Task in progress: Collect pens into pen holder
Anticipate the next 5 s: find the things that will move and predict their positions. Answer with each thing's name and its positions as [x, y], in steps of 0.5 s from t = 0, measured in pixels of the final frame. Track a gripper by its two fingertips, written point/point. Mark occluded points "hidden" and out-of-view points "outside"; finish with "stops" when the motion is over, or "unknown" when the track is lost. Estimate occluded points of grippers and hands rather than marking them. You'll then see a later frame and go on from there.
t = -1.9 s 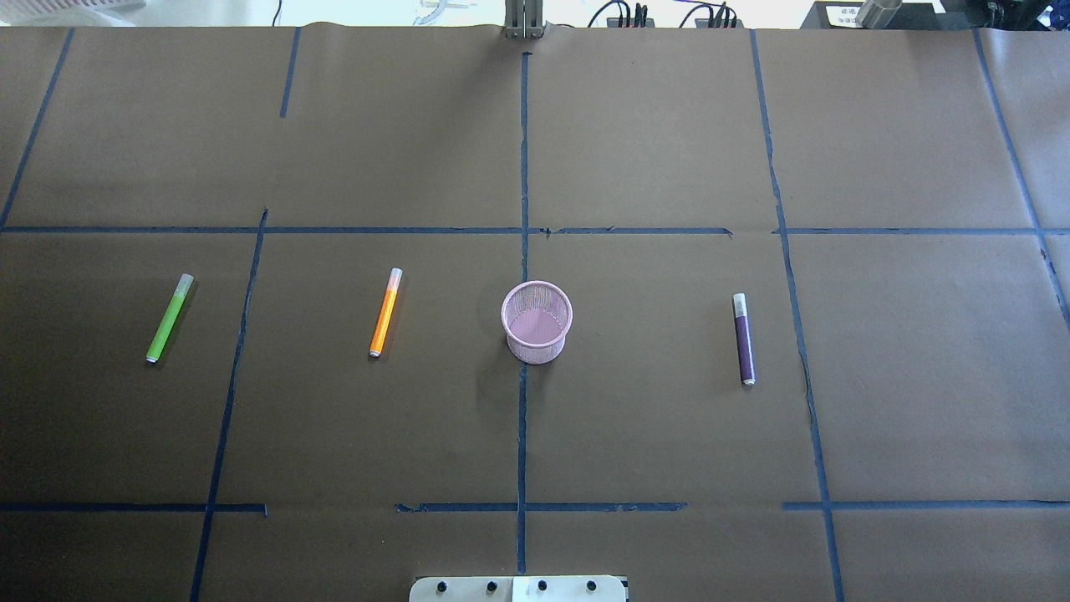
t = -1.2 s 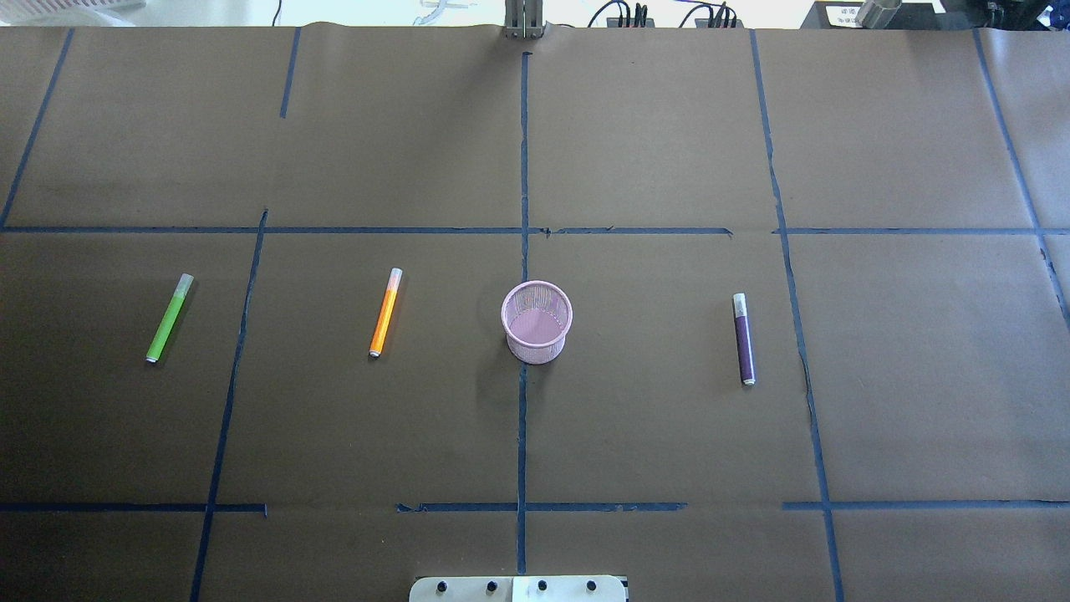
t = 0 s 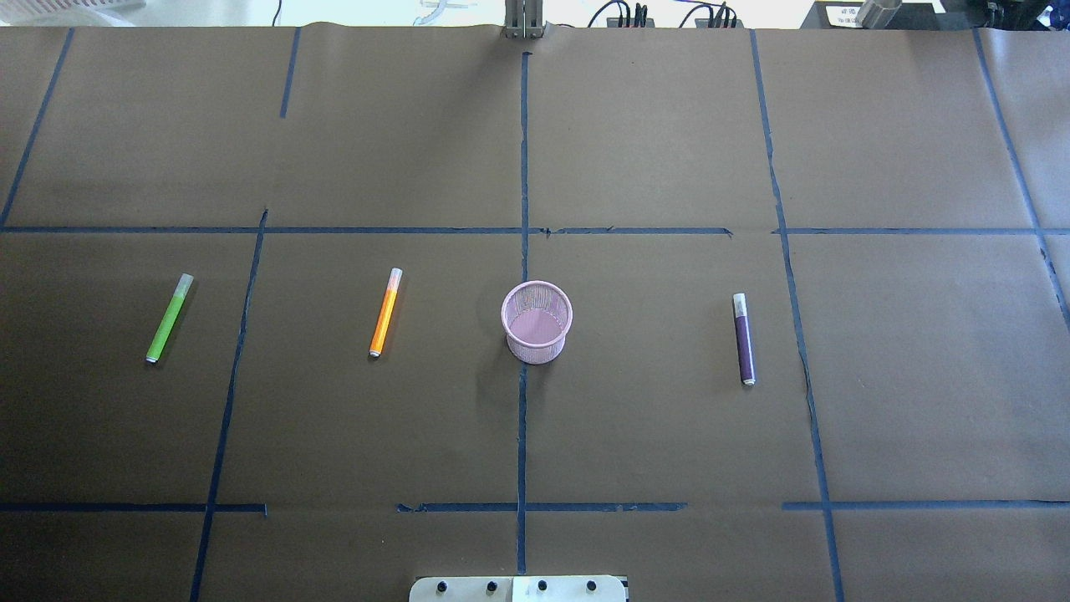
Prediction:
green pen: [171, 319] [171, 319] [171, 319] [171, 319] [171, 319] [171, 319] [171, 319] [171, 319] [191, 310] [244, 286] [296, 262]
robot's left gripper: outside outside [5, 250]/[54, 261] [102, 277]/[158, 292] [133, 308]/[189, 322] [142, 309]/[194, 321] [148, 311]/[193, 321] [156, 314]/[194, 324] [170, 317]/[187, 322] [186, 302]/[196, 305] [260, 264]/[270, 268]

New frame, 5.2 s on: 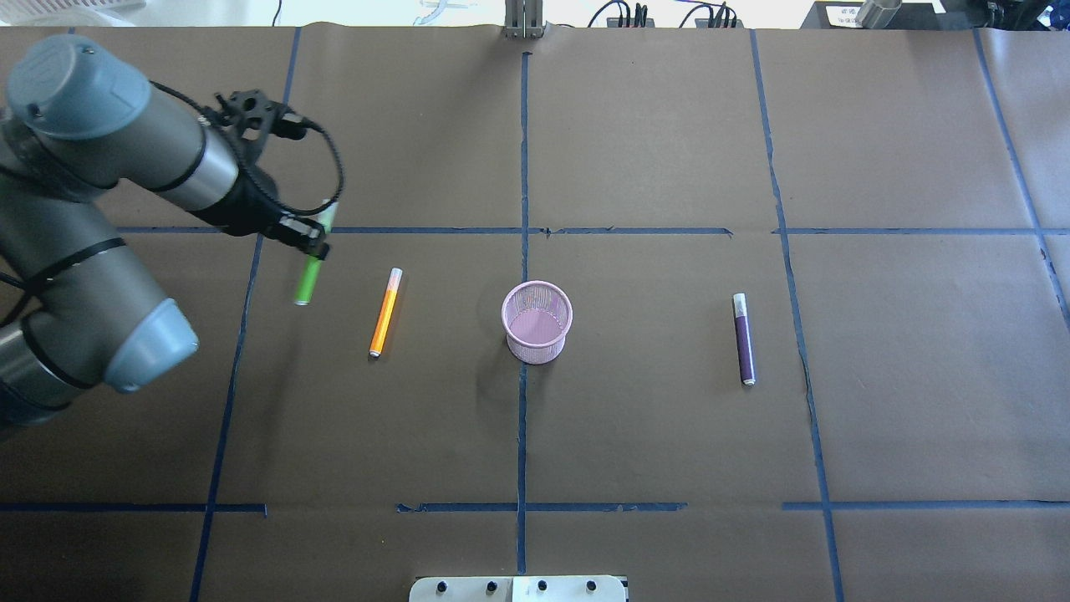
green pen: [316, 252] [473, 251] [529, 276] [544, 276] [541, 302] [532, 310] stops
robot's left gripper: [320, 251]/[331, 255] [468, 247]/[479, 252] [528, 273]/[541, 277] [540, 275]/[552, 278] [537, 267]/[555, 271] [507, 270]/[569, 288] [466, 251]/[530, 267] [341, 245]/[410, 258] [262, 262]/[331, 282] stops

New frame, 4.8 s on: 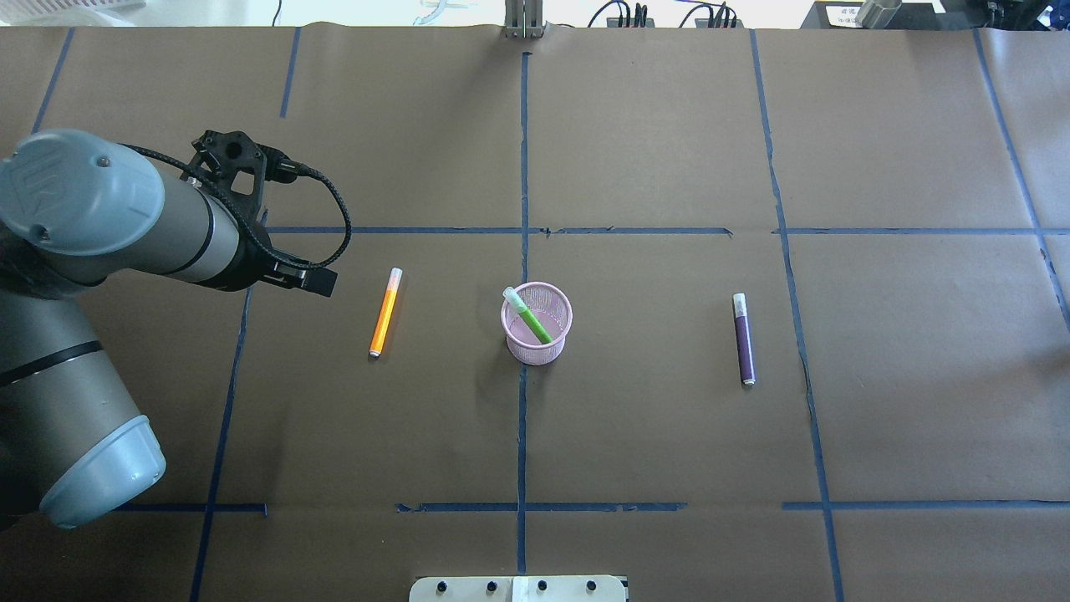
yellow pen: hidden hidden hidden hidden [995, 273] [921, 258] [764, 246] [630, 255] [571, 267] [561, 282] [552, 293]
robot's left gripper: [254, 263]/[323, 284] [253, 263]/[322, 284] [242, 267]/[312, 289] [240, 268]/[310, 290] [240, 268]/[310, 290] [242, 271]/[312, 292] [249, 273]/[318, 294] [251, 274]/[320, 296] [251, 275]/[320, 297] [253, 274]/[322, 295] [276, 272]/[343, 293]
robot's right gripper: outside outside outside outside [1059, 293]/[1068, 292] [919, 266]/[928, 265] [733, 251]/[742, 251] [618, 253]/[628, 254] [558, 270]/[570, 271] [551, 274]/[564, 275] [535, 274]/[566, 276]

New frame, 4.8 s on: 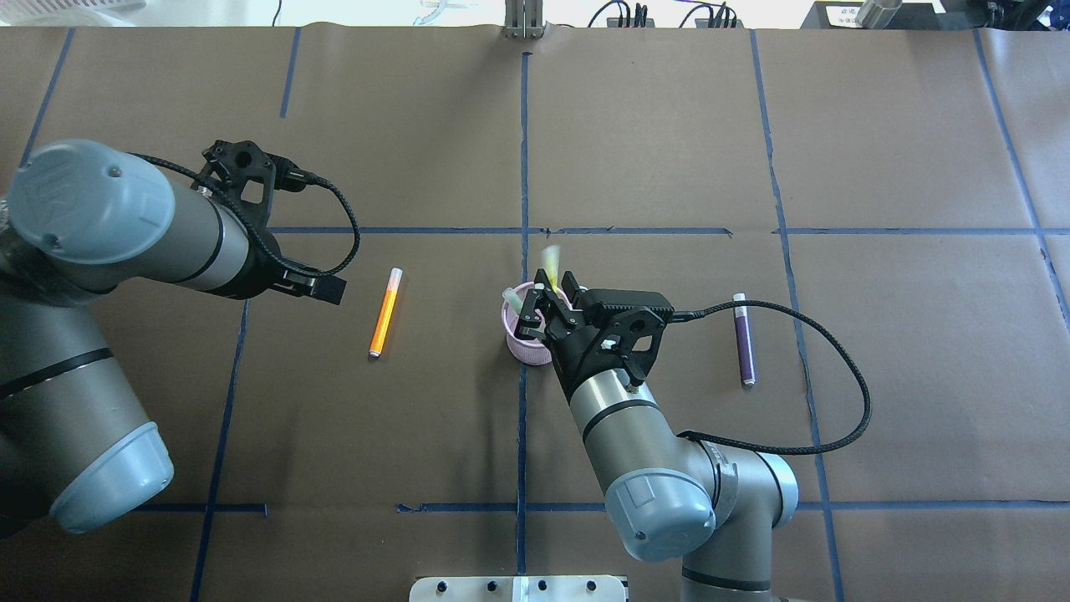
orange pen: [386, 313] [386, 313] [386, 313] [386, 313] [386, 313] [386, 313] [386, 312] [383, 310] [409, 295] [435, 280] [469, 270]
yellow pen: [553, 291] [548, 297] [543, 304] [537, 310] stops
robot's left gripper: [266, 272]/[334, 293] [303, 276]/[367, 297] [330, 290]/[389, 314] [344, 290]/[398, 313] [352, 293]/[404, 309] [360, 296]/[404, 309] [371, 300]/[402, 309] [379, 307]/[391, 311] [390, 304]/[400, 307] [423, 274]/[434, 276] [463, 266]/[476, 267]
robot's right gripper: [541, 274]/[562, 275] [520, 271]/[584, 277] [566, 300]/[631, 304] [623, 319]/[684, 322] [691, 308]/[748, 316] [733, 291]/[790, 304] [778, 270]/[833, 288] [780, 265]/[835, 285] [788, 253]/[843, 274] [801, 244]/[855, 267] [800, 242]/[854, 264]

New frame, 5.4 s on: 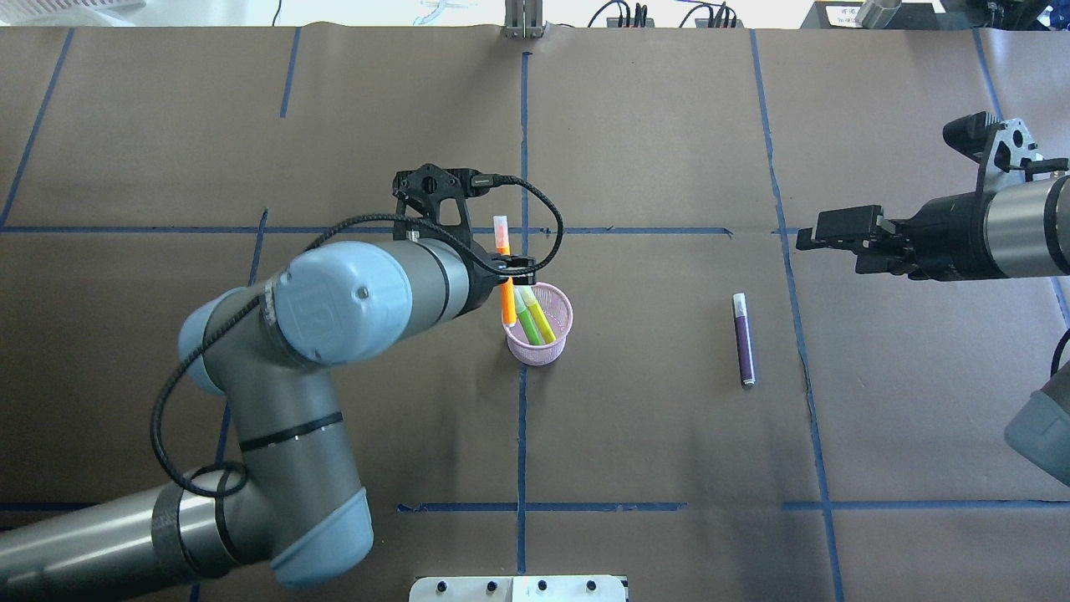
orange pen: [505, 271] [524, 266] [525, 277] [532, 278] [539, 309] stops
robot's left gripper: [499, 263]/[512, 264] [519, 258]/[532, 258] [519, 269]/[532, 269] [520, 270]/[536, 270] [497, 278]/[557, 279] [481, 261]/[546, 265] [395, 236]/[453, 241] [316, 239]/[375, 251] [309, 243]/[368, 255] stops
robot's right gripper: [799, 242]/[852, 264] [798, 243]/[852, 265] [798, 243]/[852, 265] [799, 242]/[853, 264] [798, 241]/[852, 263] [790, 257]/[844, 278] [748, 293]/[809, 305] [723, 320]/[786, 321] [714, 327]/[771, 328] [717, 336]/[766, 338] [719, 339]/[766, 341]

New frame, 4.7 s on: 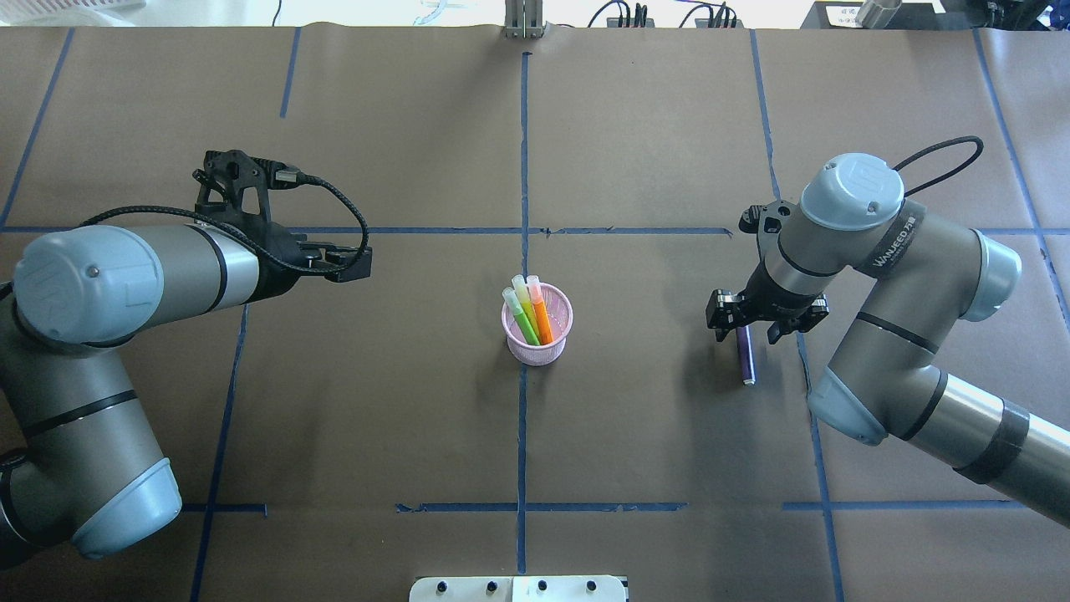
purple pen: [744, 339] [740, 339] [737, 339] [732, 338] [689, 316] [618, 289] [589, 283] [572, 281] [570, 287] [535, 311] [532, 313]
robot's left gripper: [308, 243]/[368, 255] [306, 242]/[367, 255] [306, 242]/[367, 255] [305, 242]/[367, 255] [305, 242]/[367, 255] [305, 242]/[367, 254] [305, 242]/[367, 254] [305, 241]/[368, 253] [304, 241]/[368, 253] [303, 241]/[367, 254] [269, 256]/[330, 276]
robot's right gripper: [718, 337]/[766, 339] [720, 340]/[765, 342] [718, 340]/[755, 341] [724, 342]/[734, 343] [684, 319]/[695, 321] [608, 291]/[619, 295] [570, 278]/[582, 282] [568, 277]/[580, 281] [566, 280]/[583, 284] [559, 283]/[588, 291] [560, 283]/[592, 293]

